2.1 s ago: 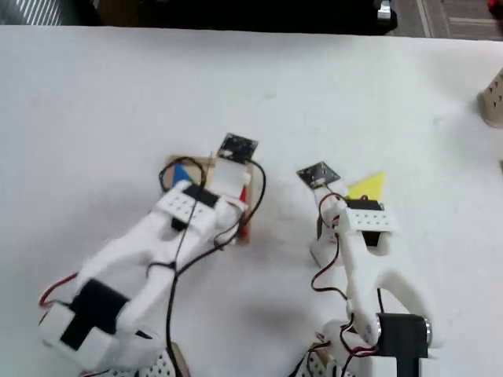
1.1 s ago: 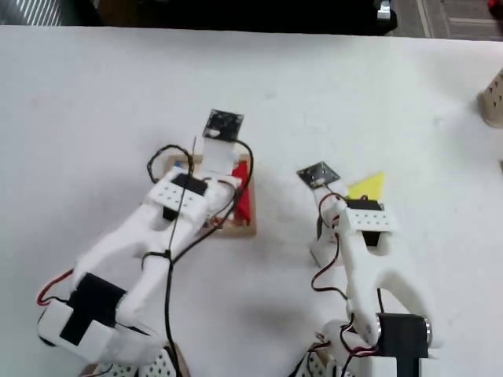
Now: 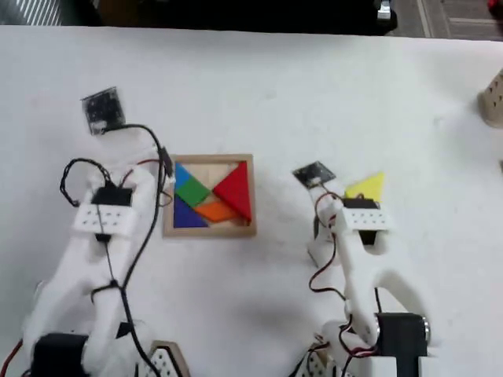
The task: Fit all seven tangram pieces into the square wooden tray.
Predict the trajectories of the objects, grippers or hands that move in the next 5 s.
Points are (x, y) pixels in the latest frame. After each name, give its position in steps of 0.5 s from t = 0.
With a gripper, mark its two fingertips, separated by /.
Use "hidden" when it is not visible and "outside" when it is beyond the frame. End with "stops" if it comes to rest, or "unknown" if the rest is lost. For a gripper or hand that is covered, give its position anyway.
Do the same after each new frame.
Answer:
square wooden tray: (210, 196) (210, 196) (210, 196) (207, 200) (200, 212) (198, 217) (204, 218) (215, 221) (226, 221) stops
small blue triangle: (181, 175) (181, 175) (181, 175) (180, 178) (180, 183) (181, 184) (184, 187) (189, 193) (199, 199) stops
green square: (193, 192) (193, 192) (193, 192) (190, 195) (185, 202) (182, 204) (188, 207) (197, 213) (209, 217) stops
purple triangle: (186, 216) (186, 216) (186, 216) (182, 218) (169, 222) (163, 223) (172, 229) (186, 240) (200, 241) stops
orange parallelogram: (217, 211) (217, 211) (217, 211) (213, 216) (198, 229) (192, 233) (201, 235) (215, 239) (232, 240) stops
large red triangle: (237, 191) (237, 191) (237, 191) (234, 196) (224, 214) (220, 223) (227, 223) (240, 224) (252, 223) stops
left gripper: (163, 182)/(146, 187) (148, 174)/(133, 182) (141, 166)/(127, 176) (141, 166)/(127, 175) (141, 166)/(127, 175) (140, 175)/(127, 182) (155, 192)/(143, 198) (182, 210)/(169, 217) (172, 206)/(157, 210) (139, 182)/(126, 190) (139, 182)/(126, 190)
right gripper: (343, 256)/(350, 252) (298, 188)/(306, 186) (259, 157)/(266, 154) (247, 166)/(255, 163) (247, 184)/(255, 180) (253, 212)/(261, 209) (263, 223)/(270, 219) (272, 219)/(280, 216) (274, 219)/(282, 216) (250, 252)/(257, 247) (247, 256)/(253, 251)

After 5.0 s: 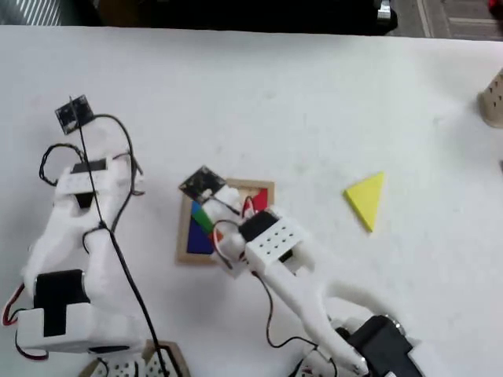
right gripper: (247, 256)/(253, 251) (246, 252)/(253, 246) (244, 245)/(251, 240) (244, 250)/(250, 245) (245, 247)/(252, 241) (248, 240)/(255, 235) (244, 243)/(251, 238) (243, 243)/(250, 238) (236, 242)/(243, 237) (238, 243)/(245, 239) (276, 236)/(283, 233)

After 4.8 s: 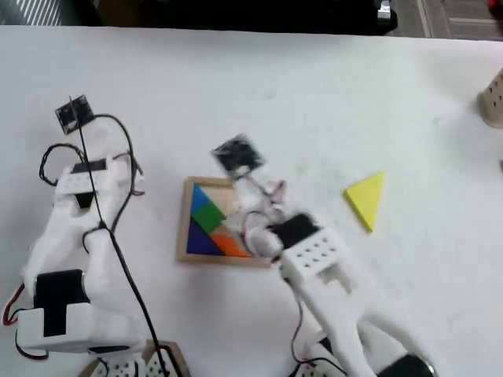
large yellow triangle: (367, 198) (367, 198) (367, 198) (367, 198) (368, 201) (369, 207) (366, 210) (363, 219) stops
left gripper: (139, 182)/(126, 190) (147, 188)/(133, 191) (150, 189)/(135, 192) (151, 190)/(137, 192) (148, 188)/(134, 190) (148, 188)/(133, 190) (147, 188)/(133, 190) (143, 188)/(129, 191) stops
right gripper: (251, 237)/(259, 233) (312, 234)/(320, 232) (343, 216)/(351, 216) (365, 198)/(375, 200) (356, 192)/(373, 193) (351, 200)/(374, 198) (345, 206)/(371, 194) (346, 215)/(373, 202) (345, 214)/(373, 200) stops

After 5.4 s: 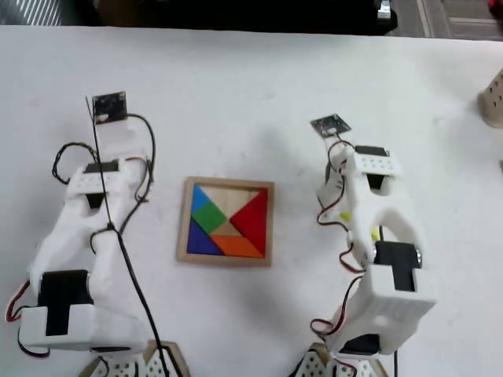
square wooden tray: (226, 221) (226, 221) (226, 221) (226, 221) (226, 221) (226, 221) (226, 221) (226, 221) (238, 225) (255, 230) (255, 230)
small blue triangle: (199, 199) (199, 199) (199, 199) (199, 199) (199, 199) (199, 199) (199, 199) (199, 199) (214, 200) (233, 203) (233, 203)
green square: (209, 217) (209, 217) (209, 217) (209, 217) (209, 217) (209, 217) (209, 217) (209, 217) (221, 218) (241, 223) (241, 223)
purple triangle: (200, 241) (200, 241) (200, 241) (200, 241) (200, 241) (200, 241) (200, 241) (200, 241) (211, 243) (228, 246) (228, 246)
orange parallelogram: (237, 247) (237, 247) (237, 247) (237, 247) (237, 247) (237, 247) (237, 247) (237, 247) (247, 250) (263, 256) (263, 256)
large red triangle: (254, 221) (254, 221) (254, 221) (254, 221) (254, 221) (254, 221) (254, 221) (254, 221) (266, 226) (284, 233) (284, 233)
large yellow triangle: (362, 219) (360, 213) (358, 213) (357, 213) (356, 214) hidden hidden (390, 207) (394, 210) stops
left gripper: (143, 188)/(129, 191) (143, 188)/(129, 191) (143, 187)/(129, 191) (143, 187)/(129, 190) (144, 187)/(129, 190) (146, 187)/(129, 190) (147, 187)/(129, 191) (179, 203)/(161, 205) (215, 212)/(197, 212) (262, 244)/(245, 239) (221, 196)/(199, 196)
right gripper: (343, 211)/(372, 198) (336, 209)/(367, 196) (335, 208)/(365, 196) (335, 208)/(364, 197) (339, 208)/(366, 198) (349, 208)/(370, 201) (359, 207)/(375, 204) (370, 209)/(382, 209) (384, 210)/(395, 212) (386, 210)/(397, 213) (388, 210)/(399, 213)

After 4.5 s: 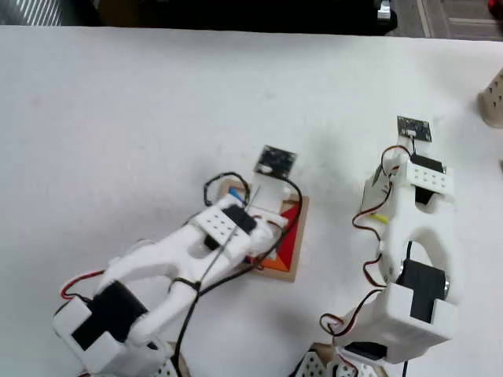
square wooden tray: (255, 230) (255, 230) (255, 230) (255, 230) (255, 230) (255, 230) (255, 230) (255, 231) (255, 235) (257, 243) (260, 247)
small blue triangle: (233, 203) (233, 203) (233, 203) (233, 203) (233, 203) (232, 203) (231, 204) (229, 206) (228, 212) (227, 221) (227, 227)
green square: (241, 223) (241, 223) (241, 223) (241, 223) (241, 223) (240, 224) (238, 224) (238, 225) (238, 230) (240, 239) (241, 245)
purple triangle: (228, 246) (228, 246) (228, 246) (228, 246) (228, 246) (228, 246) (227, 247) (227, 247) (229, 253) (233, 264) (235, 270)
orange parallelogram: (263, 256) (263, 256) (263, 256) (263, 256) (263, 256) (263, 256) (263, 257) (263, 257) (265, 260) (270, 267) (272, 271)
large red triangle: (284, 233) (284, 233) (284, 233) (284, 233) (284, 233) (284, 233) (283, 233) (283, 233) (284, 235) (286, 240) (287, 243)
left gripper: (262, 244)/(245, 239) (221, 196)/(199, 196) (235, 161)/(215, 160) (248, 176)/(229, 171) (258, 214)/(240, 207) (257, 217)/(239, 209) (254, 212)/(235, 203) (246, 191)/(227, 185) (240, 184)/(222, 180) (234, 191)/(216, 187) (219, 181)/(201, 178)
right gripper: (386, 210)/(397, 213) (388, 210)/(399, 213) (386, 210)/(397, 213) (389, 206)/(400, 208) (389, 206)/(400, 208) (389, 206)/(400, 208) (389, 206)/(400, 208) (389, 206)/(400, 208) (389, 206)/(400, 208) (394, 205)/(405, 208) (406, 203)/(416, 206)

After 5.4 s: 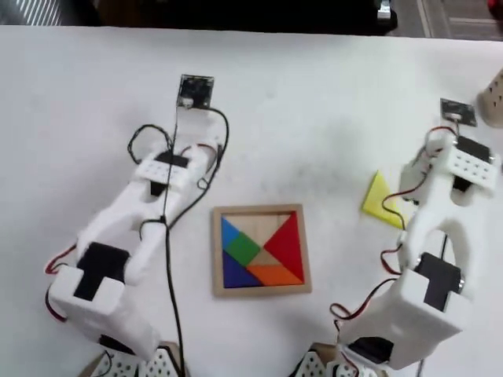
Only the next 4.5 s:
large yellow triangle: (383, 203) (355, 199) (332, 192) (318, 183) (312, 180) (247, 189) (230, 192) (233, 194) stops
left gripper: (207, 173)/(189, 170) (203, 171)/(183, 170) (200, 169)/(180, 169) (200, 169)/(180, 169) (192, 164)/(172, 165) (190, 161)/(170, 164) (189, 161)/(170, 163) (216, 188)/(196, 187) (239, 212)/(220, 208) (225, 199)/(205, 198)
right gripper: (415, 202)/(425, 205) (379, 203)/(389, 205) (354, 202)/(363, 203) (344, 198)/(353, 199) (333, 184)/(343, 185) (265, 188)/(274, 186) (271, 196)/(280, 194) (294, 194)/(303, 192) (306, 188)/(315, 186) (310, 187)/(319, 185)

